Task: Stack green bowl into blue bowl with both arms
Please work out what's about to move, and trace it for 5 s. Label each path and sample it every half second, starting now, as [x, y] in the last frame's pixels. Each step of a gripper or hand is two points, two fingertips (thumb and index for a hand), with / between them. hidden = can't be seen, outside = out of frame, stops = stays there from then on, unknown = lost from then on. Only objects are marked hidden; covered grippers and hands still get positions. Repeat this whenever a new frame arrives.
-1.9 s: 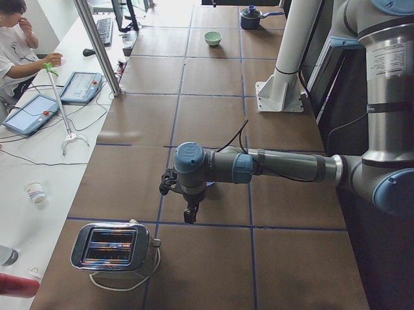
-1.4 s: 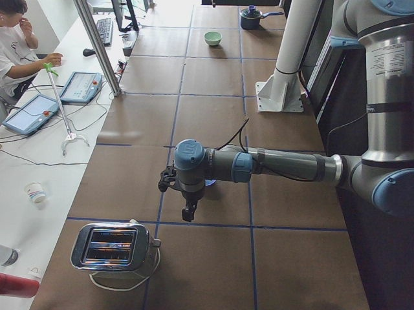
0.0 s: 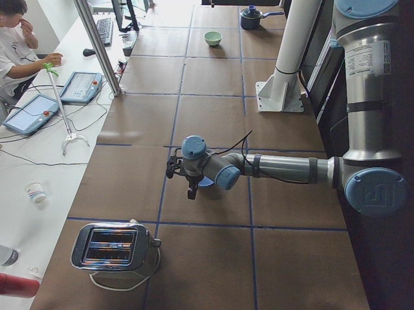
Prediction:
blue bowl: [204, 178] [198, 165] [193, 153] [188, 141] [197, 115] [206, 88] [207, 89] stops
left gripper: [191, 199]/[193, 191] [191, 184]/[192, 178] [191, 169]/[191, 165] [190, 154]/[190, 152] [200, 125]/[200, 123] [209, 96]/[209, 94] [204, 102]/[205, 99] [199, 107]/[200, 105] [190, 126]/[191, 122] [168, 182]/[171, 175] [170, 202]/[173, 194]
right gripper: [213, 8]/[213, 5] [213, 8]/[213, 5] [213, 8]/[213, 6] [213, 8]/[213, 6] [213, 8]/[213, 6] [212, 8]/[212, 6] [211, 9]/[211, 6] [210, 9]/[210, 6] [209, 11]/[209, 8] [208, 16]/[208, 14] [209, 23]/[209, 21]

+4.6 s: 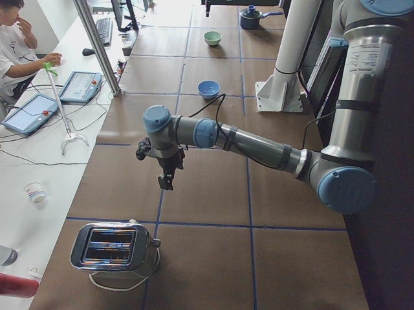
green bowl: [213, 39] [213, 39] [213, 39] [212, 39] [210, 39] [196, 46] [202, 68] [208, 83] [209, 85] [209, 86] [209, 88]
left gripper: [166, 189]/[169, 181] [170, 204]/[174, 195] [175, 218]/[178, 210] [177, 225]/[180, 216] stops
right gripper: [208, 17]/[208, 14] [210, 24]/[210, 22] [212, 31]/[212, 29] [212, 35]/[212, 33] [210, 36]/[210, 34] [197, 42]/[197, 41] [204, 63]/[204, 61] [210, 77]/[210, 75] [205, 73]/[205, 70] [199, 68]/[200, 65] [194, 63]/[195, 59]
hand on the left: [18, 23]/[17, 18] [18, 24]/[16, 19] [17, 25]/[16, 21] [17, 24]/[16, 21] [19, 24]/[17, 20] [23, 30]/[22, 26] [21, 28]/[20, 24] [17, 24]/[16, 19] [17, 23]/[15, 18] stops

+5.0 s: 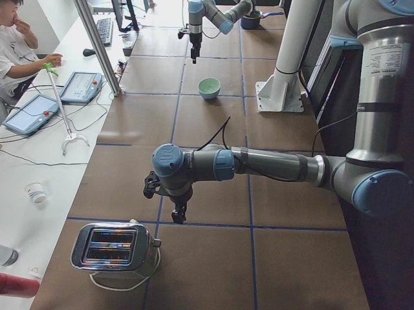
right gripper: [194, 64]/[195, 60] [200, 43]/[200, 40] [206, 23]/[206, 20] [211, 7]/[211, 5] stops
hand on the left: [15, 22]/[14, 16] [15, 22]/[14, 16] [15, 21]/[14, 15] [17, 23]/[16, 17] [25, 30]/[25, 26] [28, 38]/[29, 37] [29, 44]/[31, 45] [26, 37]/[29, 34] [11, 12]/[8, 6] [11, 14]/[9, 7] [11, 16]/[10, 7]

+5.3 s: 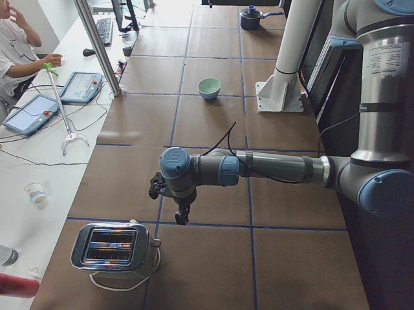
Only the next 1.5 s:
hand on the left: [11, 17]/[10, 8] [16, 26]/[17, 20] [21, 35]/[24, 32] [25, 43]/[30, 41]
hand on the right: [58, 54]/[63, 56] [55, 53]/[60, 54] [53, 52]/[57, 52] [50, 51]/[55, 51]

